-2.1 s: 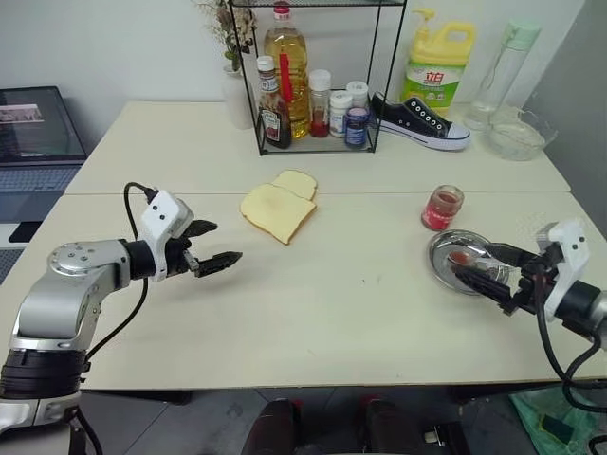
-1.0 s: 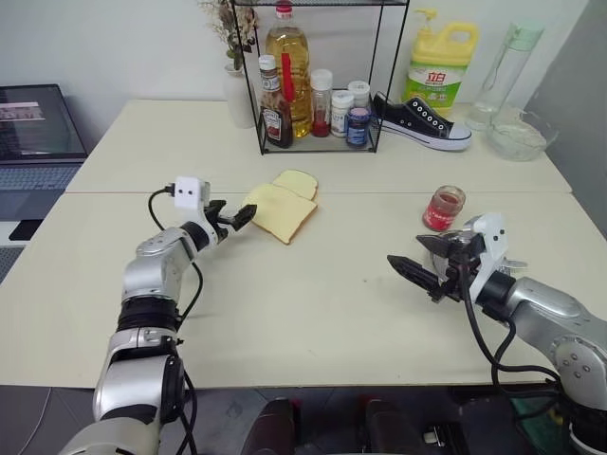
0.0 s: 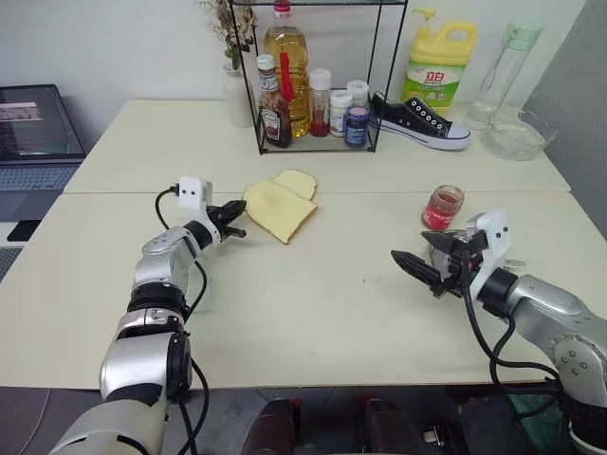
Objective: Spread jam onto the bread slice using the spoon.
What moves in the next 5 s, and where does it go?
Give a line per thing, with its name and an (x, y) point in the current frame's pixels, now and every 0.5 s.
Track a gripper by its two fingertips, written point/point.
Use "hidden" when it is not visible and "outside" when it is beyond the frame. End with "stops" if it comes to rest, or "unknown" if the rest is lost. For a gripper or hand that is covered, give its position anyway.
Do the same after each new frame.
white bread slice: (279, 210) (280, 217) (288, 228) (288, 228) (286, 228) (298, 236) (314, 255) (326, 272) (332, 282) stops
left gripper: (243, 201)/(247, 203) (253, 222)/(256, 224) (278, 257)/(285, 261) (243, 214)/(262, 223) (256, 220)/(276, 229) (269, 238)/(276, 240) (290, 263)/(293, 265) (306, 283)/(309, 286) (315, 285)/(324, 299) (331, 260)/(339, 288) (347, 235)/(354, 277)
right gripper: (391, 251)/(420, 232) (395, 250)/(425, 232) (399, 248)/(431, 232) (399, 250)/(430, 233) (393, 263)/(422, 244) (382, 278)/(408, 253) (383, 279)/(408, 254) (386, 278)/(412, 253) (396, 276)/(421, 254) (439, 270)/(456, 257) (482, 264)/(490, 260)

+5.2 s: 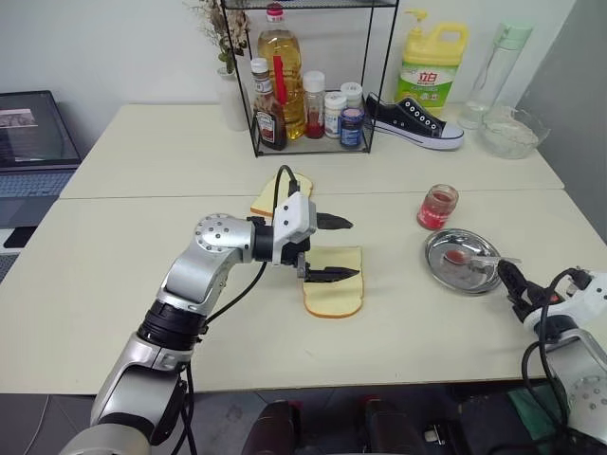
metal spoon: (480, 259) (480, 259) (477, 258) (474, 253) (482, 246) (483, 199) (474, 173) (457, 184) (451, 187) (456, 185) (464, 176)
left gripper: (354, 225)/(360, 272) (353, 232)/(362, 279) (356, 232)/(364, 279) (355, 230)/(363, 277) (352, 212)/(365, 256) (358, 189)/(376, 231) (363, 180)/(381, 222) (359, 181)/(379, 222) (356, 182)/(376, 223) (356, 183)/(375, 224) (350, 186)/(368, 226)
right gripper: (499, 262)/(504, 262) (506, 249)/(510, 242) (502, 250)/(505, 244) (501, 246)/(504, 240) (512, 235)/(514, 228) (512, 180)/(514, 172) (495, 150)/(496, 141) (468, 165)/(468, 156) (462, 169)/(462, 161) (473, 166)/(473, 158) (488, 158)/(490, 150)

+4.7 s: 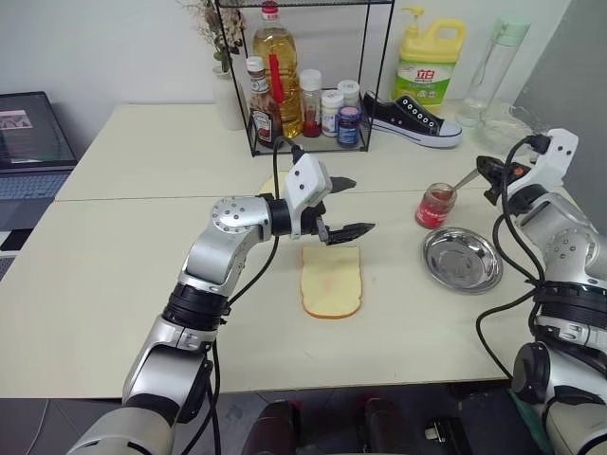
metal spoon: (458, 185) (467, 169) (476, 150) (422, 147) (355, 218) (343, 257) (348, 248) (355, 226) (335, 261) (351, 273) (348, 266)
left gripper: (357, 184)/(376, 225) (343, 188)/(361, 228) (325, 192)/(342, 231) (293, 218)/(314, 256) (276, 259)/(299, 297) (274, 274)/(298, 312) (275, 270)/(299, 307) (274, 265)/(299, 302) stops
right gripper: (477, 165)/(478, 156) (495, 153)/(497, 144) (513, 138)/(517, 129) (457, 132)/(460, 123) (376, 191)/(376, 184) (353, 229)/(351, 224) (355, 220)/(354, 214) (365, 197)/(364, 191) (348, 228)/(346, 224) (368, 246)/(366, 241) (362, 235)/(361, 230)

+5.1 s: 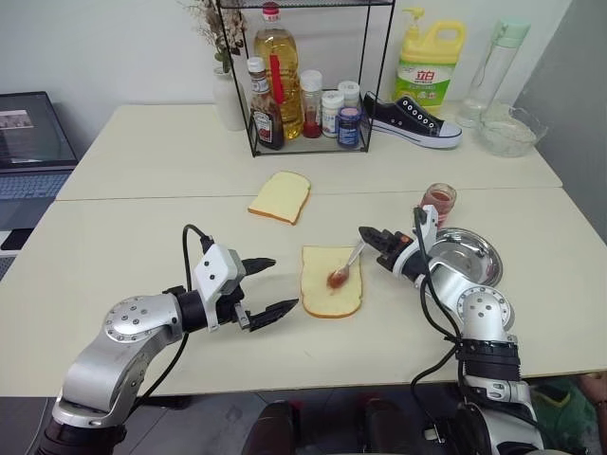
metal spoon: (347, 264) (346, 262) (343, 268) (340, 267) (333, 263) (332, 258) (330, 256) (327, 255) (337, 262) (343, 267) (346, 270)
right gripper: (361, 233)/(359, 227) (359, 230)/(357, 224) (354, 234)/(352, 229) (351, 234)/(349, 229) (344, 230)/(342, 224) (342, 225)/(340, 219) (340, 224)/(339, 218) (339, 224)/(337, 217) (355, 237)/(353, 232) (366, 252)/(365, 247) (369, 253)/(367, 249)

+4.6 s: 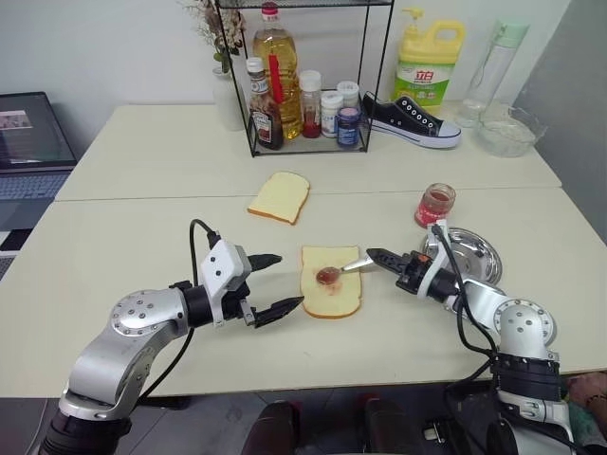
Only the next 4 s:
metal spoon: (344, 268) (347, 270) (349, 272) (367, 260) (390, 244) (440, 241) (492, 252) (483, 257) (479, 256)
left gripper: (283, 258)/(304, 297) (282, 258)/(304, 296) (282, 258)/(304, 296) (296, 251)/(316, 292) (314, 243)/(329, 288) (354, 237)/(363, 283) (395, 236)/(399, 281) (377, 234)/(383, 276) (328, 212)/(341, 250)
right gripper: (368, 254)/(366, 249) (369, 253)/(368, 248) (370, 252)/(369, 247) (391, 240)/(390, 235) (418, 227)/(417, 221) (472, 227)/(472, 220) (529, 242)/(529, 235) (519, 247)/(527, 241) (493, 240)/(529, 237)

